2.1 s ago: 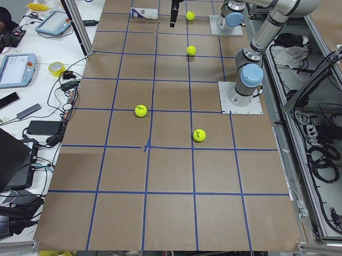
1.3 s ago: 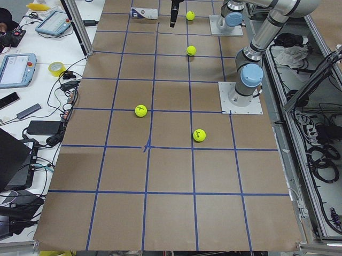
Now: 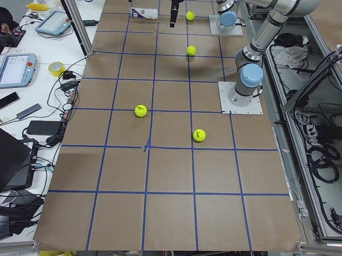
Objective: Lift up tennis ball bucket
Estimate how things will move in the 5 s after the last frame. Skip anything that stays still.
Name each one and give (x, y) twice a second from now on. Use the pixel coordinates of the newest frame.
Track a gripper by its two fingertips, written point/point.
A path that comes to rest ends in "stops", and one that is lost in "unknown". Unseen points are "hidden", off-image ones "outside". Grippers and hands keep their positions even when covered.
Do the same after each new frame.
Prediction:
robot's right gripper: (131, 3)/outside (131, 10)/(134, 4) (133, 14)/(135, 8) (133, 15)/(136, 9) (135, 17)/(137, 11) (136, 18)/(138, 12) (136, 19)/(138, 12) (136, 18)/(138, 12) (137, 16)/(138, 11) (136, 14)/(136, 10) (134, 18)/(132, 14)

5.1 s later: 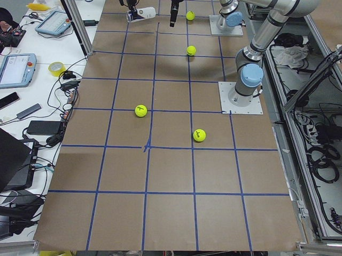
clear tennis ball can: (141, 14) (143, 24) (145, 34) (148, 42) (150, 48) (152, 55) (154, 60) (157, 64) stops
robot's left gripper: (172, 27)/(172, 17) (172, 27)/(173, 17) (171, 28)/(172, 17) (171, 28)/(172, 17) (171, 28)/(172, 17) (171, 28)/(172, 17) (171, 28)/(172, 17) (171, 28)/(172, 17) (171, 28)/(172, 18) (170, 29)/(171, 18) (163, 38)/(165, 26)
robot's right gripper: (135, 21)/(133, 18) (139, 34)/(135, 30) (144, 43)/(139, 41) (149, 51)/(143, 50) (152, 57)/(145, 56) (155, 63)/(148, 62) (159, 68)/(150, 67) (156, 64)/(144, 62) (147, 54)/(135, 51) (140, 28)/(130, 23) (139, 13)/(131, 6)

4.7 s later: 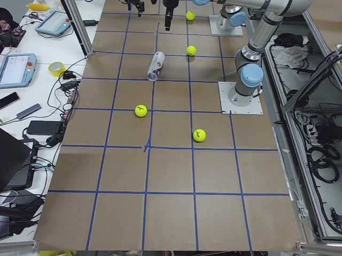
clear tennis ball can: (156, 66) (156, 66) (156, 66) (156, 66) hidden hidden hidden hidden (151, 40) (147, 41) (144, 42)
robot's left gripper: (168, 31)/(170, 19) (158, 47)/(161, 34) (151, 69)/(154, 56) (151, 79)/(152, 66) (152, 78)/(153, 65) (154, 74)/(154, 62) (156, 63)/(156, 61) (155, 58)/(155, 57) (151, 39)/(151, 38) (146, 31)/(146, 30) (148, 32)/(148, 31)
robot's right gripper: (140, 20)/(130, 14) (138, 11)/(131, 3) (138, 7)/outside (143, 7)/outside (148, 8)/(147, 1) (151, 6)/outside (154, 0)/outside outside outside stops

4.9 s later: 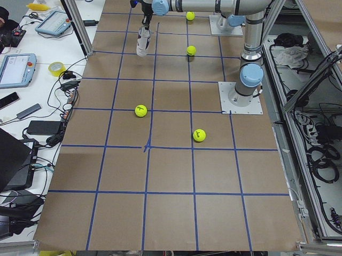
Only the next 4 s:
clear tennis ball can: (143, 42) (146, 45) (148, 47) stops
robot's left gripper: (147, 30)/(147, 30) (150, 35)/(150, 34) (151, 35)/(152, 35) (152, 37)/(152, 36) (148, 35)/(153, 29) (144, 22)/(150, 15) (137, 41)/(140, 31) (153, 41)/(154, 31) (164, 33)/(164, 23)

